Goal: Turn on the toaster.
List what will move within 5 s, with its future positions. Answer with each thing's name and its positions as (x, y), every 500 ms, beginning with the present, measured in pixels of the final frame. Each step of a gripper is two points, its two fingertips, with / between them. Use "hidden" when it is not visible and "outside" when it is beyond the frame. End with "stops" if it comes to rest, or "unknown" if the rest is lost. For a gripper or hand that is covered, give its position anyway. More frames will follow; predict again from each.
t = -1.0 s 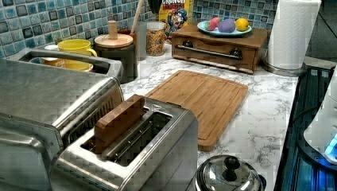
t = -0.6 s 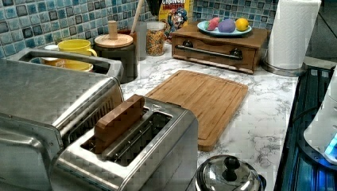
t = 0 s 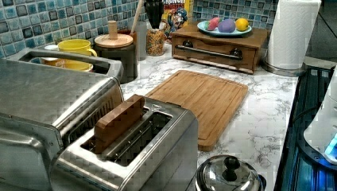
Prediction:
brown wooden toast slice: (121, 127) (121, 127) (121, 127) (121, 127) (121, 127) (121, 127) (121, 127) (121, 135) (121, 137) (120, 140) (118, 146)
black robot gripper: (154, 28)/(156, 28) (160, 57)/(162, 56) (173, 81)/(175, 80) (177, 79)/(178, 78) (173, 87)/(174, 86) (178, 106)/(179, 105) (175, 107)/(177, 105) (174, 117)/(176, 115) (172, 120)/(174, 118) (172, 123)/(173, 121) (170, 129)/(172, 127)

